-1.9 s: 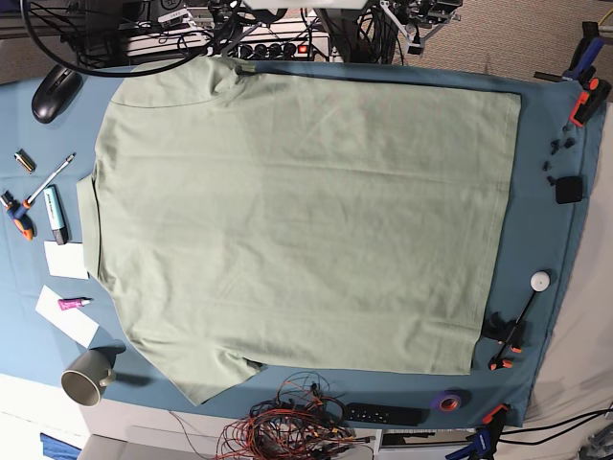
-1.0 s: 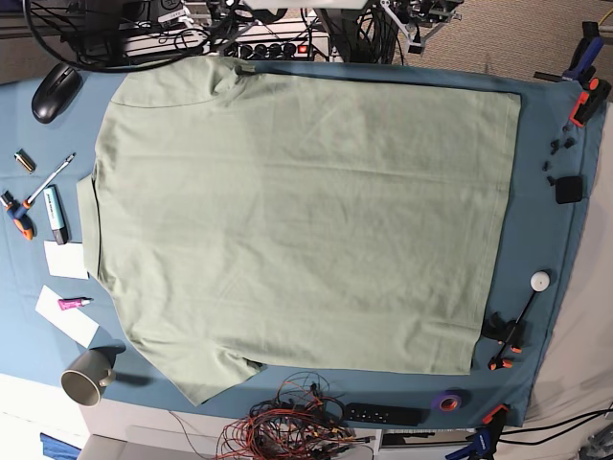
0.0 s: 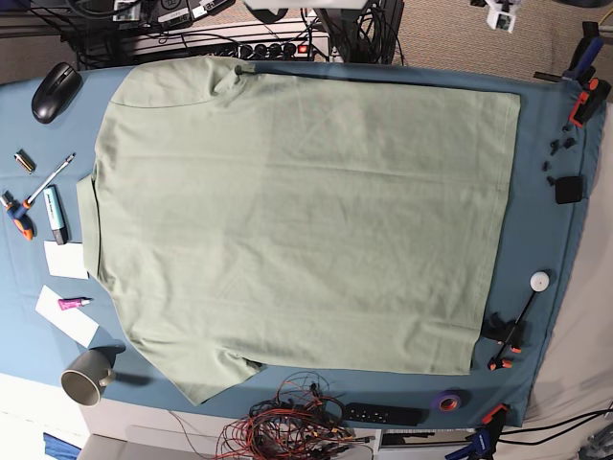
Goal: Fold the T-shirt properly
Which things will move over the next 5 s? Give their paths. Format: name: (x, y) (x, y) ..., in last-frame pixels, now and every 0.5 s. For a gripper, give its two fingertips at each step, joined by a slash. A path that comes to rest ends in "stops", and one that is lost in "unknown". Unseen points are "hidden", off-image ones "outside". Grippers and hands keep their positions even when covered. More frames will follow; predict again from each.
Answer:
robot's left gripper: (476, 7)/(475, 7) outside (434, 22)/(433, 22) (440, 33)/(439, 33) (440, 47)/(440, 46) (449, 60)/(431, 44) (449, 60)/(431, 44) (449, 67)/(431, 50) (452, 69)/(434, 53) (477, 101)/(454, 88) (527, 125)/(506, 121)
robot's right gripper: (151, 10)/(151, 10) (154, 60)/(153, 60) (99, 69)/(99, 69) (101, 69)/(92, 61) (113, 84)/(103, 76) (147, 96)/(134, 89) (148, 83)/(135, 76) (158, 80)/(145, 73) (185, 85)/(172, 79) (178, 73)/(177, 73) (177, 73)/(176, 72)

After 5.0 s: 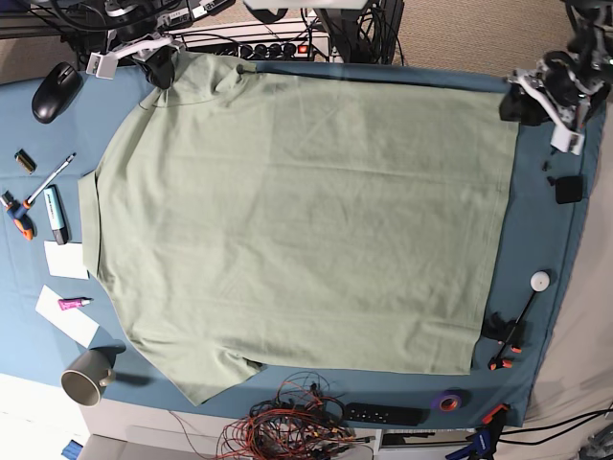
light green T-shirt: (294, 222) (294, 222) (294, 222) (295, 222) (294, 222) (289, 228) (286, 250) (285, 264) (284, 272) stops
robot's left gripper: (527, 125)/(506, 121) (522, 115)/(504, 110) (511, 109)/(500, 106) (508, 114)/(506, 114) (499, 126)/(497, 125) (508, 168)/(507, 167) (474, 213)/(472, 212) (495, 237)/(493, 236) (502, 249)/(501, 249) (511, 255)/(491, 249) (554, 259)/(527, 251)
robot's right gripper: (177, 73)/(176, 72) (177, 73)/(176, 72) (177, 73)/(176, 72) (177, 73)/(176, 72) (178, 83)/(176, 83) (162, 128)/(160, 128) (166, 186)/(164, 186) (165, 219)/(163, 218) (152, 227)/(150, 226) (152, 235)/(144, 232) (129, 196)/(114, 181)

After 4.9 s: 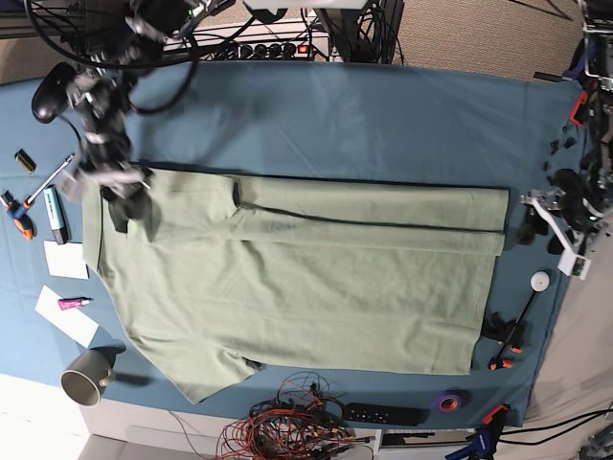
light green T-shirt: (284, 274) (284, 274) (284, 274) (284, 274) (284, 274) (284, 274) (285, 273) (288, 265) (286, 241) (285, 217) (289, 201)
robot's left gripper: (546, 255)/(519, 247) (554, 261)/(527, 253) (554, 258)/(527, 250) (551, 210)/(529, 210) (536, 211)/(516, 212) (520, 213)/(500, 213) (498, 205)/(496, 205) (507, 190)/(505, 190) (504, 161)/(503, 161) (515, 133)/(513, 133) (518, 119)/(517, 119)
robot's right gripper: (149, 214)/(129, 202) (111, 165)/(103, 146) (117, 179)/(115, 171) (121, 177)/(121, 176) (122, 177)/(121, 176) (122, 177)/(121, 176) (126, 178)/(126, 177) (124, 160)/(123, 159) (116, 122)/(116, 121) (107, 107)/(106, 106) (110, 88)/(109, 88)

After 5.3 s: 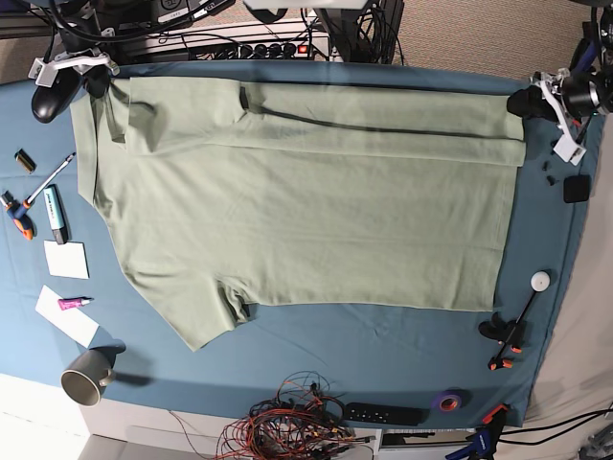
light green T-shirt: (287, 197) (287, 197) (287, 197) (287, 197) (287, 197) (287, 197) (287, 197) (287, 197) (288, 197) (291, 194) (293, 178)
robot's left gripper: (515, 117)/(512, 116) (538, 141)/(521, 133) (553, 187)/(534, 175) (565, 198)/(544, 188) (556, 194)/(535, 184) (558, 204)/(537, 196) (535, 294)/(516, 294) (509, 298)/(493, 304) (476, 304)/(472, 306) (485, 309)/(484, 309) (490, 245)/(490, 246)
robot's right gripper: (109, 90)/(108, 89) (97, 104)/(79, 97) (80, 179)/(59, 173) (133, 308)/(118, 300) (152, 289)/(136, 283) (162, 286)/(161, 286) (162, 288)/(161, 288) (162, 284)/(161, 284) (162, 285)/(161, 284) (162, 271)/(160, 271) (166, 243)/(165, 244)

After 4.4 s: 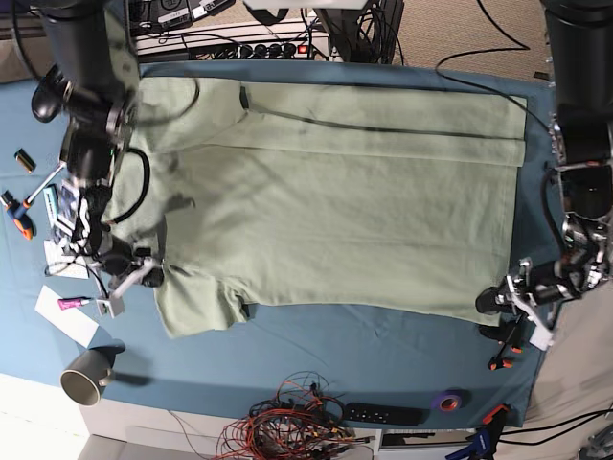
light green T-shirt: (291, 197) (293, 181) (294, 165) (298, 153) (298, 151) (298, 148) stops
robot's left gripper: (483, 314)/(483, 314) (489, 253)/(488, 253) (489, 222)/(489, 222) (497, 213)/(497, 213) (499, 209)/(498, 209) (498, 205)/(498, 205) (508, 205)/(508, 205) (507, 192)/(506, 192) (532, 193)/(523, 193) (540, 187)/(531, 188) (533, 176)/(520, 175)
robot's right gripper: (165, 274)/(164, 274) (164, 253)/(163, 253) (160, 203)/(159, 203) (132, 172)/(131, 172) (133, 158)/(132, 158) (137, 138)/(136, 138) (143, 127)/(142, 127) (143, 127)/(142, 128) (139, 139)/(124, 142) (134, 145)/(120, 147) (135, 145)/(121, 147)

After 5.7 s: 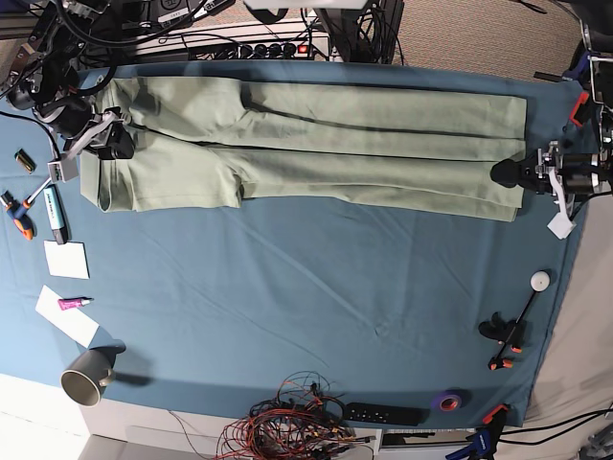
light green T-shirt: (298, 146) (296, 145) (289, 144) (257, 143) (241, 142) (233, 142) (229, 142) stops
robot's left gripper: (505, 181)/(495, 180) (500, 167)/(499, 167) (472, 181)/(471, 179) (382, 161)/(381, 158) (304, 154)/(302, 151) (261, 146)/(259, 143) (252, 151)/(248, 143) (266, 148)/(266, 148) (308, 176)/(308, 176) (314, 170)/(314, 169) (272, 153)/(272, 153)
robot's right gripper: (135, 145)/(121, 147) (135, 145)/(121, 147) (135, 145)/(121, 147) (146, 143)/(132, 145) stops

